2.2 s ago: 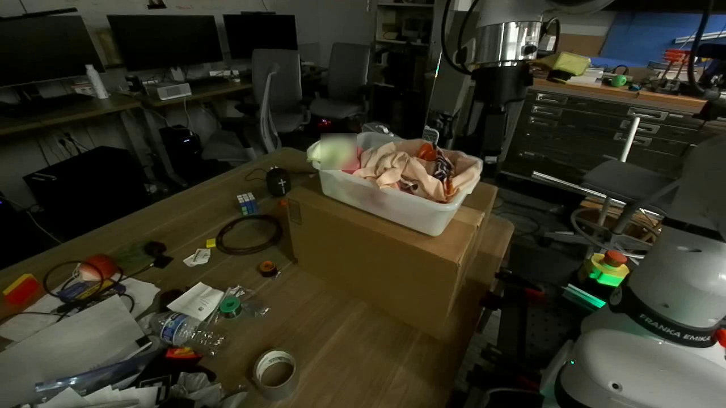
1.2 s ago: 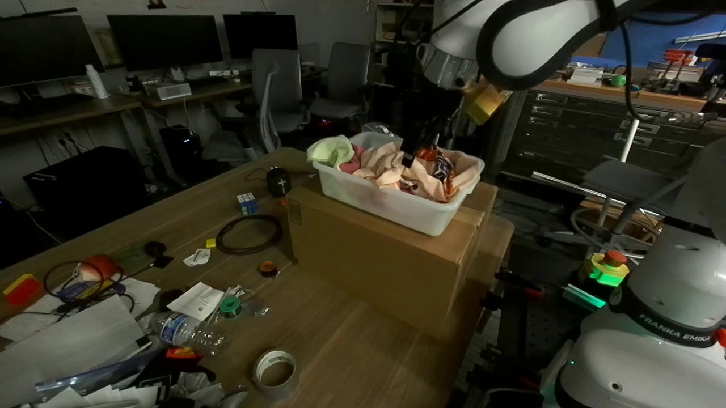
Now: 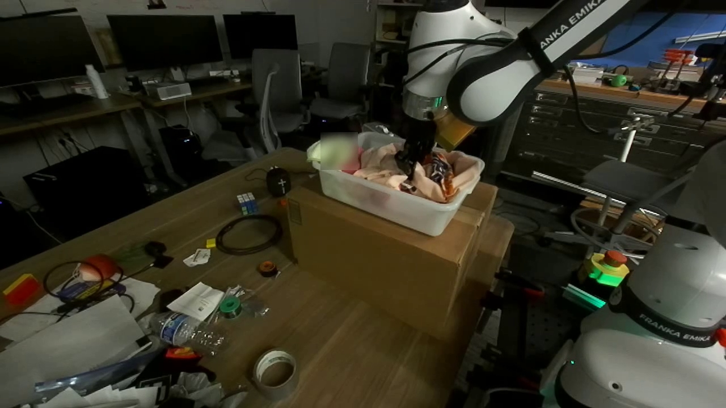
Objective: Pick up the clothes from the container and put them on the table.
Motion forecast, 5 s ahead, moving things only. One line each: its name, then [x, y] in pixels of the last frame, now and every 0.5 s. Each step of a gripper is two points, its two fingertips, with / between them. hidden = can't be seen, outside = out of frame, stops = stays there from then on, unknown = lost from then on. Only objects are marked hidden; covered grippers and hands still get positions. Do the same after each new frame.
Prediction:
peach printed shirt: [415, 176] [416, 155] [418, 135] [418, 118] [404, 153] [391, 188] [368, 218] [284, 212] [219, 225] [279, 357] [279, 357]
gripper: [414, 171]/[407, 177] [410, 158]/[407, 160] [412, 96]/[409, 96] [428, 30]/[425, 29] [446, 34]/[443, 33] [417, 122]/[414, 123] [359, 172]/[357, 175] [287, 131]/[284, 133] [250, 98]/[243, 100] [309, 121]/[291, 143] [363, 103]/[339, 125]

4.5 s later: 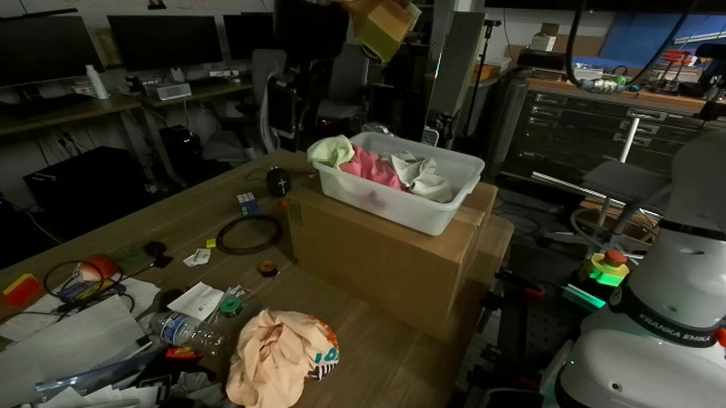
white towel: [419, 178] [419, 178] [419, 178] [419, 178] [419, 178] [419, 180] [422, 182] [420, 181] [413, 167] [403, 144] [399, 139]
gripper: [305, 121]/[287, 142] [360, 103]/[335, 126] [399, 109]/[375, 126] [415, 141]/[389, 153] [425, 165]/[400, 177] [423, 174]/[399, 186] [417, 181]/[403, 188] [407, 180]/[405, 182] [403, 157]/[400, 157] [394, 121]/[391, 121] [385, 102]/[381, 102]

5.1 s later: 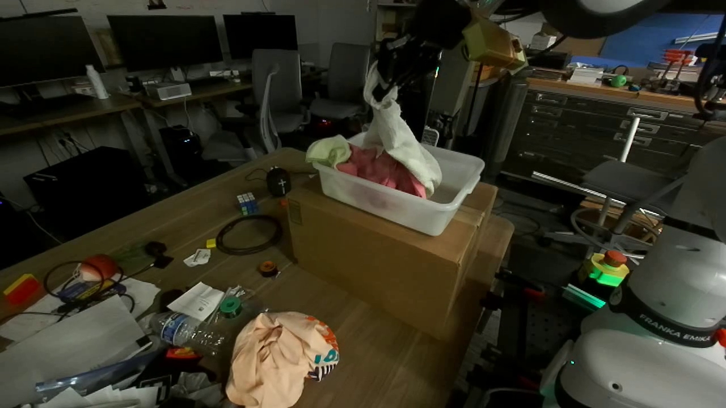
white towel: [398, 139] [378, 123] [328, 128] [306, 131] [260, 195] [276, 304] [286, 357] stops
gripper: [380, 96]/[377, 96] [354, 61]/[350, 61] [320, 13]/[316, 12] [287, 30]/[283, 30] [250, 59]/[244, 60] [295, 92]/[272, 108] [354, 98]/[324, 123] [399, 121]/[375, 138] [412, 145]/[390, 156] [413, 166]/[392, 176] [412, 171]/[391, 184]

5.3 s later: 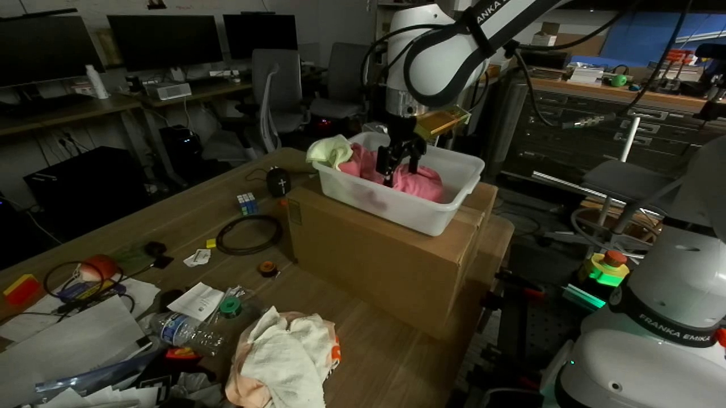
pink shirt: [391, 176] [393, 176] [394, 176] [393, 171] [397, 154] [398, 120] [384, 106] [360, 131] [329, 181] [268, 248] [271, 316]
gripper: [411, 172]/[389, 185] [407, 181]/[392, 190] [399, 187]/[397, 189] [394, 177]/[392, 178] [400, 118]/[398, 119] [401, 48]/[399, 47] [381, 30]/[378, 29] [343, 86]/[340, 86] [310, 141]/[308, 143] [254, 143]/[251, 145] [255, 152]/[243, 165]

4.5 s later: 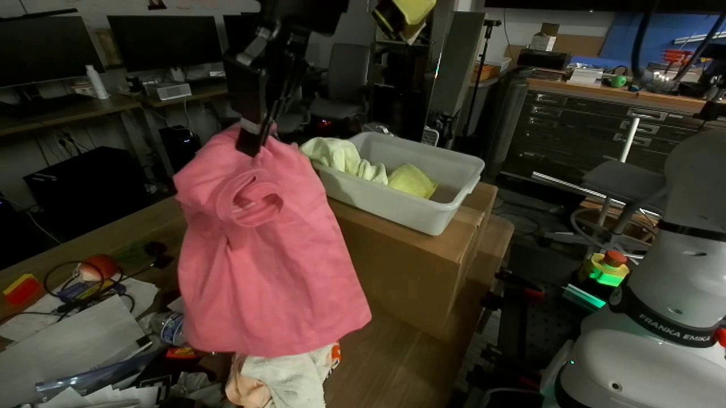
pink shirt: [264, 253] [271, 320] [276, 360] stops
gripper: [251, 143]/[248, 145] [257, 152]/[244, 166] [302, 125]/[275, 152] [364, 112]/[337, 129] [391, 122]/[368, 137] [389, 140]/[371, 154] [384, 146]/[371, 162] [375, 151]/[360, 166] [371, 157]/[353, 172] [369, 162]/[350, 176] [369, 169]/[351, 183]

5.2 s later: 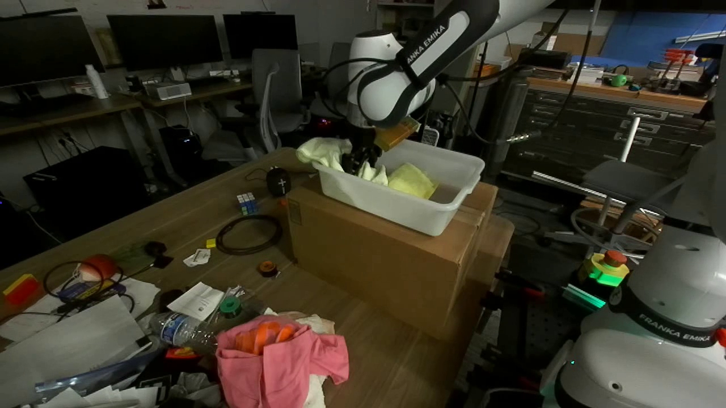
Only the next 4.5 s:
pale green cloth: [341, 160] [341, 160] [341, 160] [340, 157] [336, 143] [327, 125] [309, 132] [299, 178] [290, 230] [282, 281]
gripper: [369, 171]/[352, 185] [364, 178]/[357, 184] [361, 175]/[359, 176] [360, 164]/[358, 165] [353, 126]/[350, 127] [338, 92]/[335, 92] [317, 90]/[314, 90] [295, 118]/[291, 119] [281, 137]/[277, 140] [288, 145]/[273, 157]

